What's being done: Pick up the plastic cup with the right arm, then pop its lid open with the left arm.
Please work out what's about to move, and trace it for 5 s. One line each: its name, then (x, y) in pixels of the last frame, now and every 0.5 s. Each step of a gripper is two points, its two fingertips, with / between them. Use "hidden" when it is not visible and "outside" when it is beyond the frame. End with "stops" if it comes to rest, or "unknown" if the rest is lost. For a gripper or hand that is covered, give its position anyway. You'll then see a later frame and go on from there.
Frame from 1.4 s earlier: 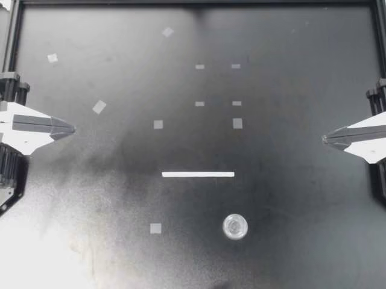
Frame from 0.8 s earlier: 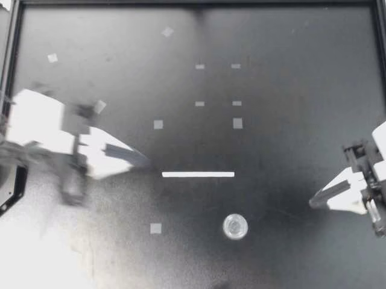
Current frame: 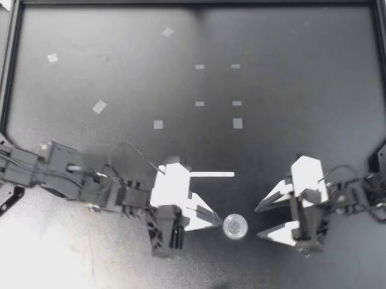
clear plastic cup: (235, 227) (236, 227) (236, 227) (235, 227) (233, 229) (233, 229) (232, 211) (231, 193) (234, 190) (239, 191) (247, 185)
clear plastic lid: (235, 226) (236, 226) (236, 226) (235, 226) (229, 228) (229, 229) (230, 210) (231, 192) (243, 189) (260, 192) (272, 185)
robot's left gripper: (214, 219)/(214, 219) (226, 228)/(226, 228) (225, 228)/(225, 228) (225, 222)/(225, 222) (221, 222)/(221, 222) (221, 222)/(221, 222) (214, 209)/(214, 211) (207, 184)/(202, 175) (209, 186)/(204, 178) (208, 182)/(202, 187) (197, 168)/(195, 213)
robot's right gripper: (264, 236)/(261, 201) (253, 242)/(251, 208) (246, 242)/(245, 208) (244, 243)/(244, 209) (243, 243)/(242, 210) (240, 239)/(241, 218) (246, 233)/(244, 213) (243, 204)/(242, 180) (228, 196)/(229, 175) (238, 206)/(238, 185) (247, 197)/(246, 175)

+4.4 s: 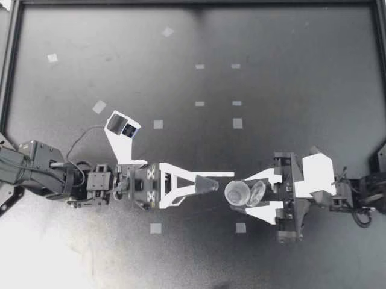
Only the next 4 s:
clear plastic cup: (237, 193) (249, 184) (243, 187) (242, 188) stops
clear plastic lid: (256, 193) (273, 185) (267, 187) (265, 188) (264, 189) stops
robot's left gripper: (209, 185)/(202, 183) (196, 166)/(194, 208) (199, 171)/(197, 215) stops
robot's right gripper: (237, 204)/(237, 184) (248, 197)/(247, 175) (242, 200)/(241, 177) (242, 201)/(241, 178) (240, 202)/(240, 180) stops

